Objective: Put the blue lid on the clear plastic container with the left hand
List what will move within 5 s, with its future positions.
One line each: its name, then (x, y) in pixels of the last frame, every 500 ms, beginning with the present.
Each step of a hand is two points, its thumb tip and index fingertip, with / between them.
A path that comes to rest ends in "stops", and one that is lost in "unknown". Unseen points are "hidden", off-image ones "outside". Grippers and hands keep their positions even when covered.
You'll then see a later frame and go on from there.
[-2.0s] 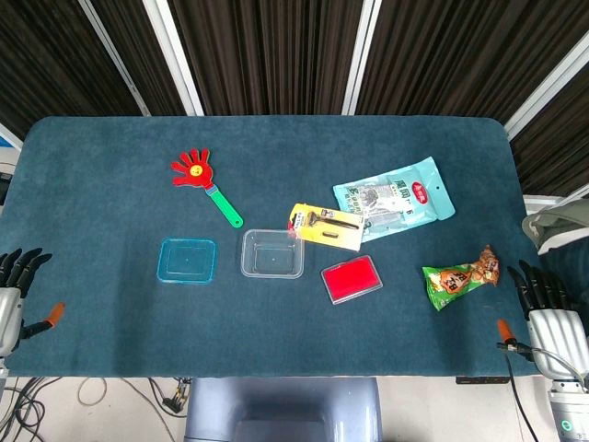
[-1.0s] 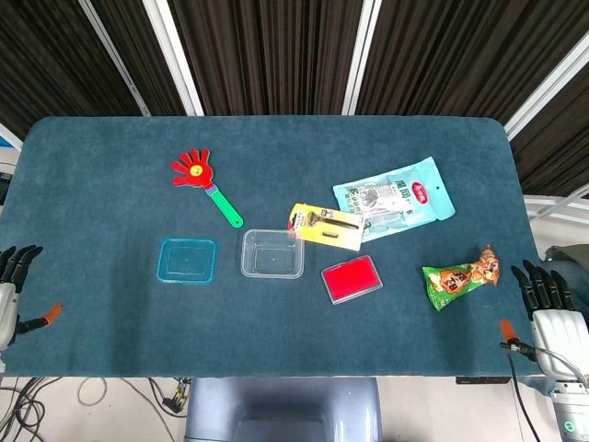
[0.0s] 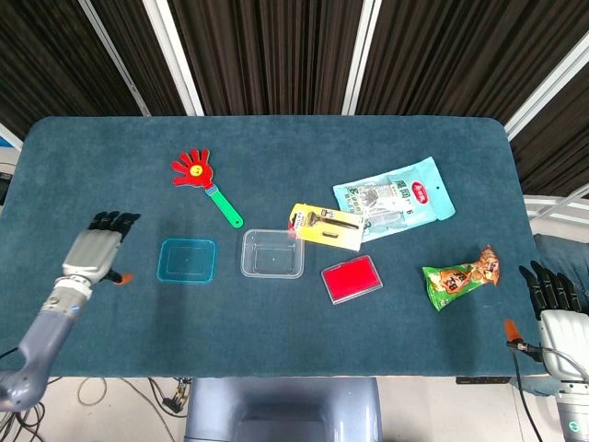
blue plastic lid: (187, 261) (187, 261) (187, 261) (187, 261) (187, 260) (186, 260) (186, 246) (214, 229) (263, 242) (275, 249) (272, 250)
left robot hand: (131, 276)/(140, 215) (164, 281)/(179, 225) (179, 285)/(197, 232) (182, 286)/(202, 234) (182, 286)/(200, 234) (182, 285)/(198, 235) (183, 274)/(197, 220) (209, 258)/(225, 200) (257, 271)/(274, 213) (271, 277)/(285, 219) (267, 277)/(281, 220)
right robot hand: (508, 321)/(520, 267) (510, 321)/(523, 266) (512, 320)/(526, 266) (513, 320)/(527, 265) (514, 320)/(528, 265) (514, 320)/(529, 266) (514, 320)/(530, 266) stops

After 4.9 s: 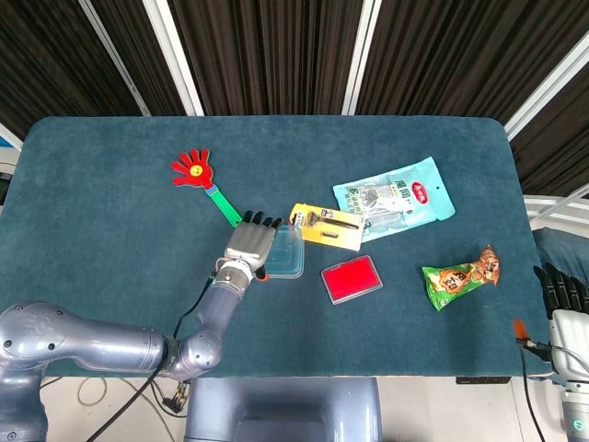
left robot hand: (267, 277)/(281, 219) (266, 278)/(281, 221) (266, 279)/(281, 224) (268, 280)/(283, 225) (269, 281)/(284, 225) (269, 281)/(283, 225) (269, 282)/(284, 225) (267, 283)/(285, 226) (269, 279)/(289, 226) (280, 250)/(295, 212) (286, 240)/(295, 216)

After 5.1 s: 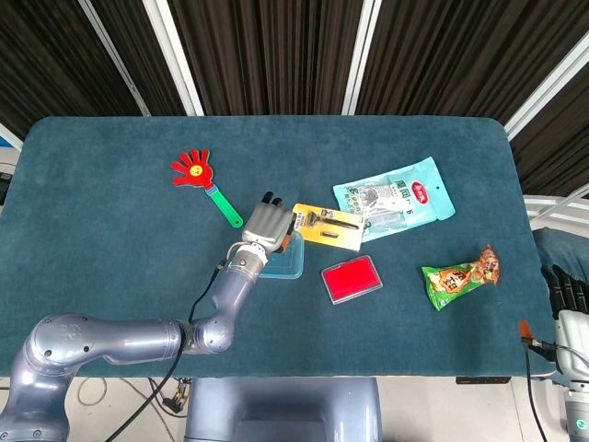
left robot hand: (287, 239)/(295, 216) (291, 235)/(298, 216) (301, 239)/(308, 224) (297, 238)/(305, 223) (296, 238)/(302, 224) (295, 238)/(302, 225) (296, 239)/(302, 226) (297, 241)/(303, 228) (292, 247)/(300, 232) (284, 261)/(295, 244) (289, 271)/(300, 255)
right robot hand: (523, 321)/(542, 268) (522, 322)/(541, 269) (522, 323)/(541, 270) (522, 323)/(540, 270) (520, 322)/(538, 269) (513, 322)/(528, 268) (509, 321)/(519, 267) stops

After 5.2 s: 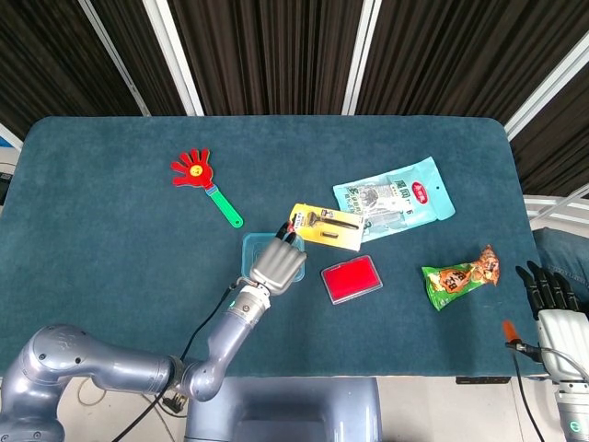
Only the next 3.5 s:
left robot hand: (291, 274)/(302, 259) (293, 277)/(303, 262) (295, 280)/(305, 266) (298, 280)/(306, 269) (298, 280)/(306, 269) (296, 279)/(304, 266) (267, 258)/(280, 226) (157, 270)/(156, 225)

